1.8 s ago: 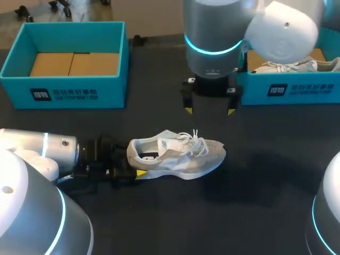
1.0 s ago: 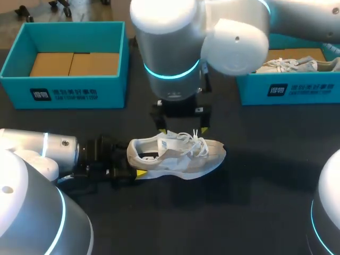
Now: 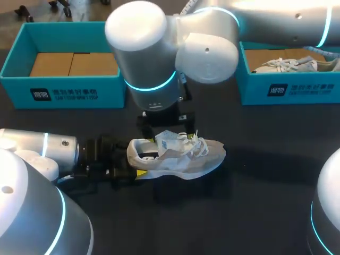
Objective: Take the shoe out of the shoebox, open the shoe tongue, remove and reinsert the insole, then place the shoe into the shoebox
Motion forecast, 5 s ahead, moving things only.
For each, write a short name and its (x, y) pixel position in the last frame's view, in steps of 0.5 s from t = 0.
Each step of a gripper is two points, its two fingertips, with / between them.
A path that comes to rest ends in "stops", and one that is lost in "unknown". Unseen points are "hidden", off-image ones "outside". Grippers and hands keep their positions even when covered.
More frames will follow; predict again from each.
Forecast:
robot's right gripper: (156, 141)/(186, 137) (152, 145)/(181, 140) (158, 152)/(184, 144) (168, 154)/(192, 145) (175, 147)/(195, 138) (183, 139)/(192, 135) (197, 136)/(198, 135) (212, 140)/(213, 140) (217, 149)/(221, 148) (214, 148)/(229, 146) (212, 134)/(241, 131)

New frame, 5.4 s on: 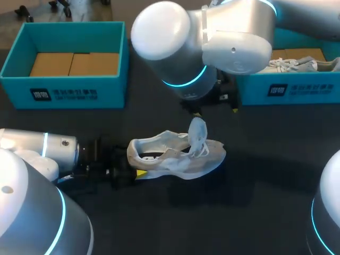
robot's right gripper: (202, 113)/(232, 109) (179, 109)/(206, 93) (163, 113)/(181, 87) (162, 118)/(165, 98) (166, 112)/(166, 111) (166, 112)/(166, 112) (165, 121)/(165, 121) (157, 138)/(157, 138) (161, 146)/(161, 146) (168, 156)/(168, 156) (168, 152)/(168, 150)

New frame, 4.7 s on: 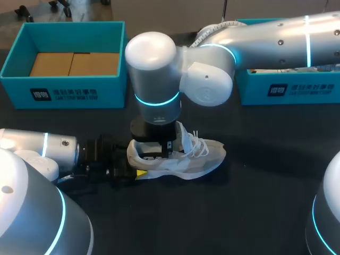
black insole with white logo: (177, 160) (177, 160) (177, 160) (177, 159) (175, 157) (170, 152) (166, 148) (163, 146) stops
robot's right gripper: (169, 155)/(169, 155) (167, 155)/(167, 147) (163, 158)/(163, 151) (163, 160)/(163, 159) (168, 149)/(168, 149) (171, 137)/(170, 136) (156, 134)/(156, 134) (146, 135)/(146, 135) (152, 138)/(147, 125) (155, 137)/(148, 122) (152, 136)/(151, 126)

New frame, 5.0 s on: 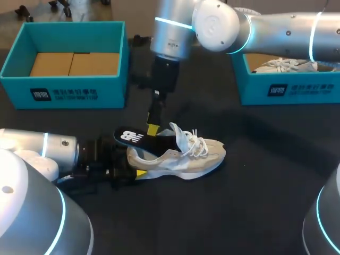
black insole with white logo: (161, 147) (161, 147) (161, 147) (161, 147) (162, 146) (162, 146) (156, 140) (148, 129) (145, 119) (140, 108) (133, 96)
robot's right gripper: (152, 136)/(151, 126) (150, 140)/(150, 136) (146, 141)/(146, 138) (143, 143)/(143, 143) (142, 145)/(141, 145) (142, 147)/(142, 147) (138, 138)/(137, 138) (126, 118)/(126, 118) (127, 114)/(126, 113) (125, 109)/(125, 109) (113, 82)/(113, 82)

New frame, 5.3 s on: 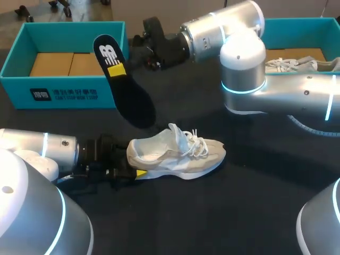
black insole with white logo: (126, 87) (126, 87) (139, 67) (158, 65) (173, 61) (186, 57) (199, 53) (204, 58) (207, 64) (207, 80) (207, 96)
robot's right gripper: (109, 73)/(109, 73) (109, 71)/(109, 71) (125, 45)/(125, 45) (141, 43)/(141, 43) (156, 45)/(156, 45) (160, 31)/(161, 31) (181, 17)/(181, 18) (185, 27)/(185, 27) (190, 31)/(190, 32) (187, 56)/(187, 56) (190, 65)/(190, 65)

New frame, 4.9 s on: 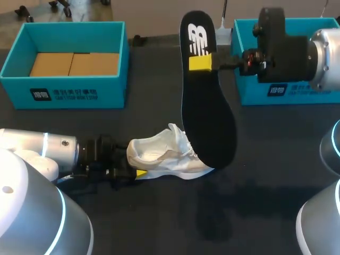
black insole with white logo: (207, 96) (205, 98) (205, 92) (203, 99) (203, 105) stops
robot's left gripper: (144, 151)/(147, 172) (144, 151)/(147, 172) (144, 151)/(147, 172) (144, 151)/(147, 172) (144, 151)/(147, 172) (143, 152)/(145, 174) (136, 148)/(138, 171) (128, 141)/(130, 165) (122, 138)/(122, 162) (115, 136)/(116, 160) (112, 127)/(115, 152)
robot's right gripper: (189, 65)/(189, 65) (185, 68)/(185, 68) (184, 62)/(184, 63) (183, 69)/(183, 69) (182, 77)/(182, 77) stops

